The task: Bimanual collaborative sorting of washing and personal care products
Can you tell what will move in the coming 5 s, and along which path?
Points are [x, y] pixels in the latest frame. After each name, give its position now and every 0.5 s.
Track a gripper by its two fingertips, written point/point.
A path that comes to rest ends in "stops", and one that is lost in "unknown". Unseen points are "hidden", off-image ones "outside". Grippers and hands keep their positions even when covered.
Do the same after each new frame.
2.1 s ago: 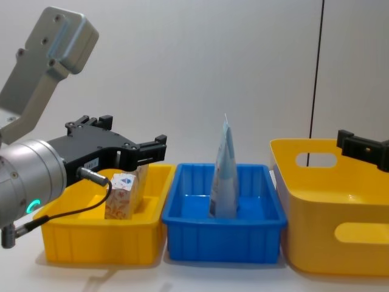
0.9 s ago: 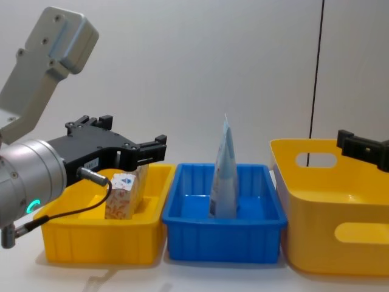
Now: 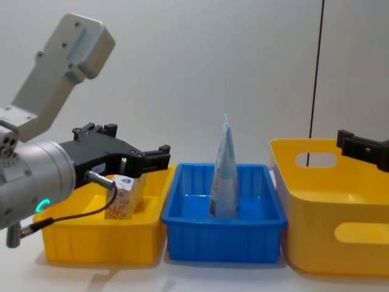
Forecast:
red floral tissue pack: [121, 204] [121, 204] [121, 204] [121, 204] [121, 204] [121, 204] [121, 204] [121, 204] [118, 203] [114, 202] [111, 194]
left gripper: [166, 152]/[112, 130] [164, 166]/[109, 150] [159, 176]/[103, 166] [153, 184]/[99, 173] [146, 185]/[93, 175] [139, 187]/[87, 177] [138, 186]/[86, 178] [140, 188]/[89, 182] [135, 190]/[93, 185] [128, 191]/[96, 187] [123, 185]/[99, 181]

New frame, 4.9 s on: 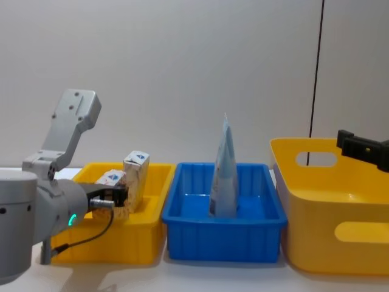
red floral tissue pack: [111, 201] [112, 169] [112, 138] [119, 116] [135, 108] [164, 120] [193, 141] [209, 157] [224, 170] [235, 172] [240, 172]
left gripper: [123, 192]/[99, 189] [123, 158]/[98, 152] [124, 123]/[96, 116] [130, 98]/[103, 90] [145, 89]/[120, 78] [174, 100]/[151, 85] [200, 120]/[179, 100] [217, 135]/[197, 114] [232, 148]/[213, 125] [243, 150]/[224, 128] [248, 150]/[229, 128]

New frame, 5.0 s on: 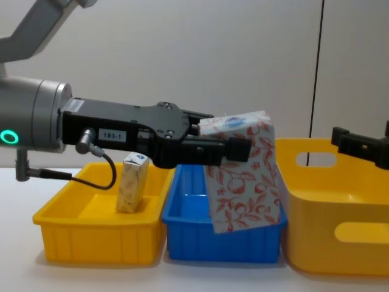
right gripper: [335, 136]/[388, 128] [322, 131]/[367, 121] [312, 135]/[345, 120] [307, 149]/[324, 129] [311, 169]/[309, 142] [316, 190]/[295, 156] [300, 197]/[278, 159] [279, 201]/[258, 159] [255, 206]/[240, 162] [232, 196]/[229, 166] [229, 188]/[228, 166]

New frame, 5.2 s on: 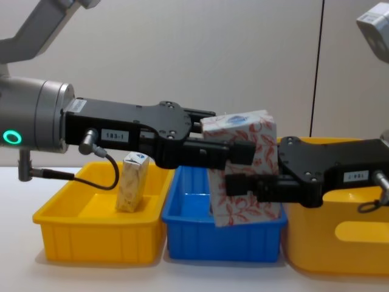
red floral tissue pack: [242, 169] [247, 165] [269, 162] [305, 156] [342, 151] [363, 145] [367, 141] [356, 140] [340, 138] [327, 138] [330, 141]
left gripper: [252, 153]/[233, 126] [255, 161]/[236, 125] stops
right gripper: [228, 185]/[227, 165] [234, 183]/[233, 163] [254, 180]/[255, 159] [289, 174]/[292, 154] [326, 167]/[333, 148] [347, 158]/[358, 142] [352, 152]/[368, 138] [342, 149]/[362, 137] [326, 146]/[349, 137] [314, 142]/[340, 135] [315, 137]/[348, 129]

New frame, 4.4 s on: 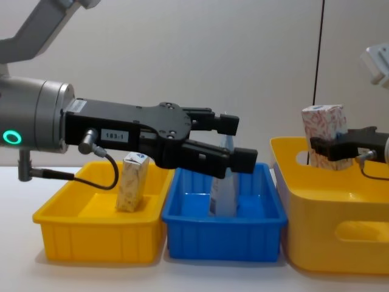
red floral tissue pack: [327, 137] [329, 141] [323, 162] [310, 193] stops
left gripper: [255, 161]/[236, 125] [255, 161]/[236, 125] [255, 161]/[236, 125] [255, 161]/[236, 125] [254, 161]/[235, 125] [253, 161]/[234, 125] [252, 161]/[233, 125] [236, 162]/[219, 126] [199, 165]/[183, 129] [173, 170]/[160, 134] [157, 176]/[146, 142]
right gripper: [314, 144]/[339, 136] [314, 138]/[346, 130] [312, 133]/[349, 124] [305, 125]/[346, 113] [300, 116]/[344, 104] [294, 119]/[340, 107] [288, 121]/[335, 110] [278, 127]/[327, 116] [263, 137]/[311, 125] [248, 146]/[295, 134] [233, 156]/[279, 143]

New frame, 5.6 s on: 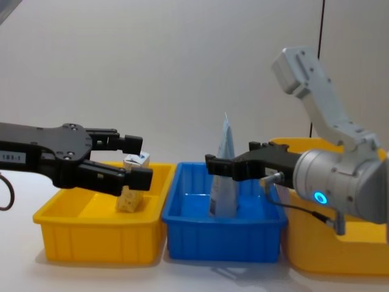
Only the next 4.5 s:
light blue and white pouch: [223, 184] [223, 184] [222, 184] [220, 184] [224, 179] [226, 160] [223, 106] [245, 71] [280, 77] [306, 94]
right gripper: [208, 161]/[253, 148] [197, 164]/[241, 151] [196, 163]/[230, 153] [210, 157]/[225, 152] [224, 151]/[235, 148] [230, 131]/[240, 129] [229, 75]/[240, 75] [252, 37]/[264, 37] [286, 44]/[298, 43] [311, 64]/[323, 63]

